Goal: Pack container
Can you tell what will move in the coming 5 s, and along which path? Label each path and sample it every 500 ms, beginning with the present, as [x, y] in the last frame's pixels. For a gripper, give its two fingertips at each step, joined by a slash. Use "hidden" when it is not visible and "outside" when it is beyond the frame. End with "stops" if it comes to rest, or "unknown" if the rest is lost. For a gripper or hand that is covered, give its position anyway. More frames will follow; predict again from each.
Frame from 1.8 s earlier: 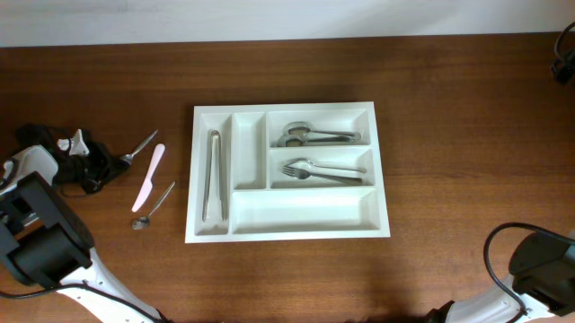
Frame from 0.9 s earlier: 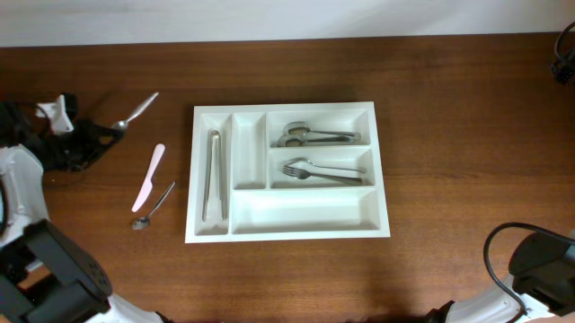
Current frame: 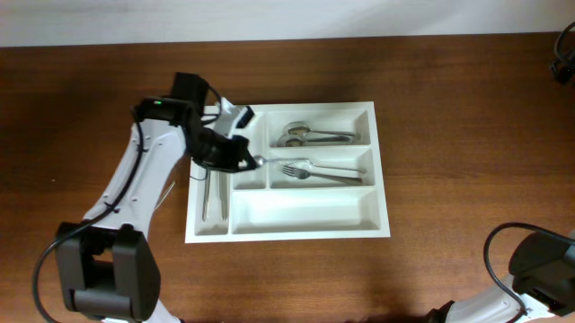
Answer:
small metal teaspoon: [280, 161] [285, 138] [273, 131] [278, 190] [290, 206] [299, 214] [307, 218] [313, 221] stops
robot's left gripper: [254, 166]/[254, 166] [259, 146]/[259, 146] [248, 143]/[248, 143] [249, 195]/[249, 195] [272, 214]/[272, 214] [271, 212]/[283, 213] [170, 160]/[203, 155] [109, 212]/[135, 202] [120, 249]/[139, 230] [124, 236]/[139, 222] [132, 230]/[142, 219]

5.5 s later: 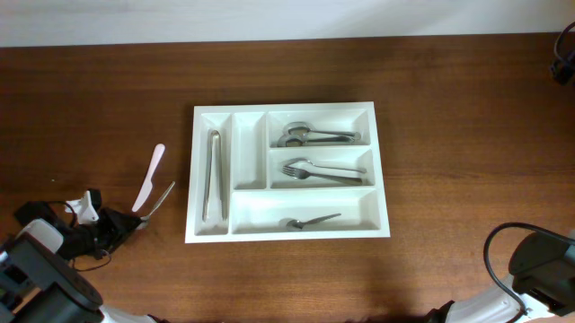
small metal teaspoon: [153, 207] [159, 195] [179, 167] [256, 188] [279, 202] [279, 210] stops
robot's left gripper: [136, 227]/[140, 222] [144, 218]/[144, 218] [147, 172]/[147, 172] [232, 195]/[232, 195] [261, 203]/[261, 203] [245, 202]/[254, 202] [120, 175]/[146, 170] [117, 174]/[141, 176] [129, 176]/[148, 180] [134, 178]/[149, 181] [144, 177]/[147, 177]

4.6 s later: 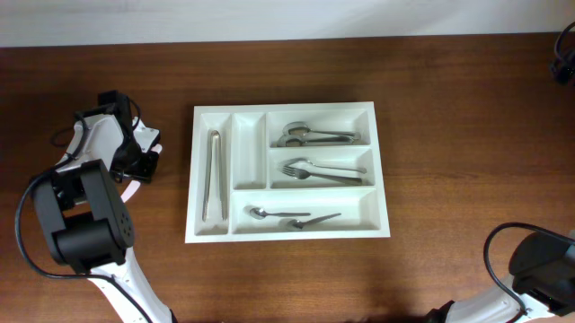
pink plastic knife: [141, 174] [146, 176] [150, 175] [161, 147] [230, 132] [258, 144] [252, 151] [248, 156] stops
robot's left gripper: [135, 178]/[150, 181] [144, 176]/[147, 177] [150, 182]/[153, 183] [160, 145]/[163, 146] [231, 122]/[234, 122] [261, 146]/[264, 146] [246, 155]/[262, 154] [189, 104]/[212, 104] [90, 92]/[149, 84] [68, 96]/[128, 84] [68, 96]/[128, 85]
robot's right gripper: [550, 65]/outside [550, 65]/outside [550, 65]/outside [550, 65]/outside [550, 65]/outside [550, 65]/outside [550, 65]/outside [550, 65]/outside [550, 65]/outside [548, 64]/outside [433, 49]/[484, 51]

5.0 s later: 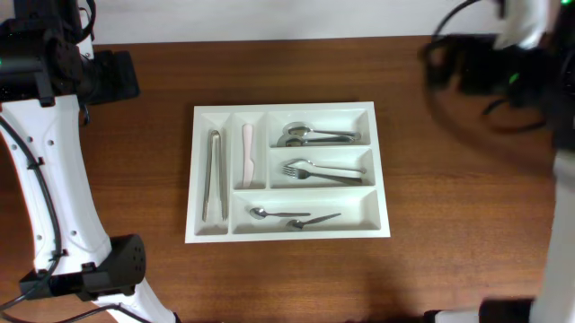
robot's left gripper: [68, 96]/[128, 85] [68, 96]/[128, 85] [68, 96]/[128, 85] [68, 96]/[128, 85] [68, 96]/[128, 85] [68, 96]/[128, 85] [68, 96]/[128, 85] [67, 96]/[127, 85] [13, 88]/[83, 65] [66, 192]/[125, 170] [98, 224]/[148, 204]
robot's right gripper: [421, 52]/[473, 50] [471, 95]/[552, 83] [425, 192]/[483, 190] [405, 217]/[454, 215] [413, 214]/[461, 218] [413, 213]/[460, 217] stops

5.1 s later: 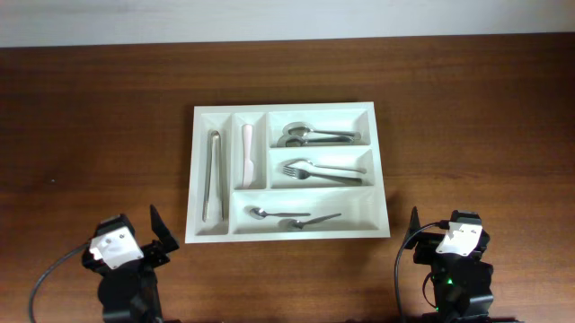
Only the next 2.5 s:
robot's left gripper: [102, 228]/[151, 208] [115, 230]/[162, 213] stops

